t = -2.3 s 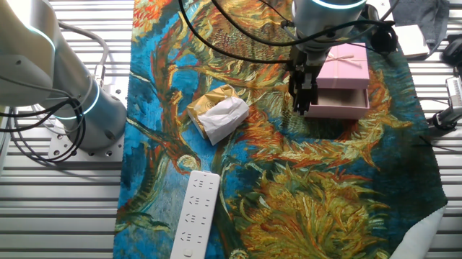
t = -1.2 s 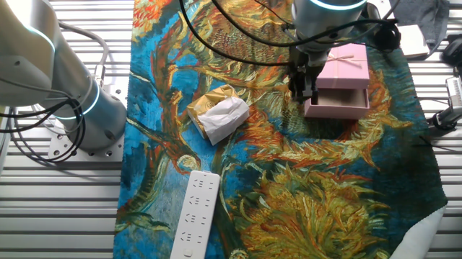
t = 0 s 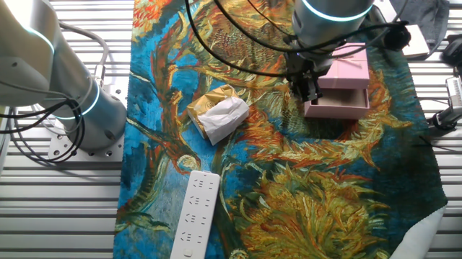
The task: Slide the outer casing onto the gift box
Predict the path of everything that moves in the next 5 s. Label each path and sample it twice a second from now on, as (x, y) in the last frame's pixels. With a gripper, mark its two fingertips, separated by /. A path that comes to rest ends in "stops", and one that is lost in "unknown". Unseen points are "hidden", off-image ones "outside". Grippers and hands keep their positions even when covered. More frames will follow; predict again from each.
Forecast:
gripper: (294, 94)/(294, 94) (295, 93)/(295, 93) (294, 93)/(294, 93) (308, 65)/(308, 65) (319, 41)/(319, 41) (327, 21)/(327, 21) (325, 27)/(325, 27) (323, 34)/(323, 34) (321, 37)/(321, 37) (319, 40)/(319, 40) (318, 45)/(318, 45)

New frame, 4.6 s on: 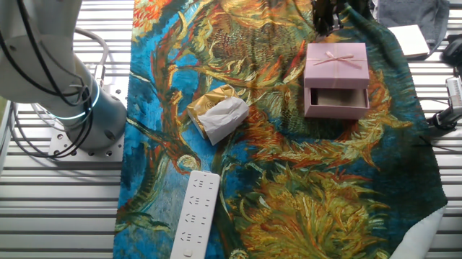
pink box casing with ribbon bow: (336, 66) (337, 70) (338, 73) (338, 76) (338, 78) (338, 81) stops
gripper: (318, 41)/(318, 41) (318, 46)/(318, 46) (320, 46)/(320, 46) (320, 48)/(320, 48) (321, 51)/(321, 51) (324, 54)/(324, 54) (323, 57)/(323, 57) (326, 61)/(326, 61) (328, 71)/(328, 71) (327, 82)/(327, 82) (326, 86)/(326, 86)

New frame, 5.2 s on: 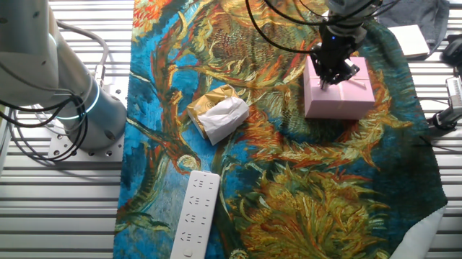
gripper: (325, 87)/(325, 87) (324, 91)/(324, 91) (324, 91)/(324, 91) (325, 89)/(325, 89) (326, 88)/(326, 88) (326, 87)/(326, 87) (324, 90)/(324, 90) (325, 96)/(325, 96) (325, 97)/(325, 97) (325, 86)/(325, 86) (326, 68)/(326, 68)

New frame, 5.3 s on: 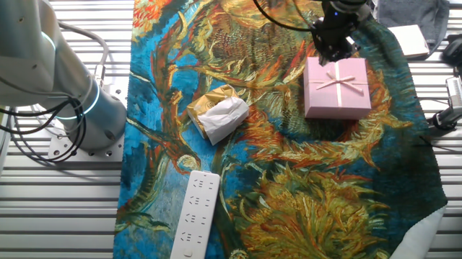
gripper: (324, 64)/(324, 64) (316, 60)/(316, 60) (301, 48)/(301, 48) (283, 37)/(283, 37) (283, 38)/(283, 38) (283, 38)/(283, 38) (282, 38)/(282, 38) (287, 47)/(287, 47) (308, 75)/(308, 75) (327, 92)/(327, 92) (326, 93)/(326, 93)

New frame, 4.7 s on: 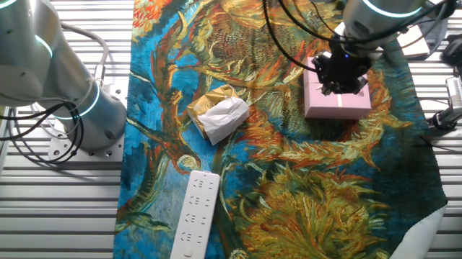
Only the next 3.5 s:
gripper: (326, 93)/(326, 93) (327, 92)/(327, 92) (325, 92)/(325, 92) (326, 93)/(326, 93) (336, 117)/(336, 117) (352, 146)/(352, 146) (357, 152)/(357, 152) (356, 152)/(356, 152)

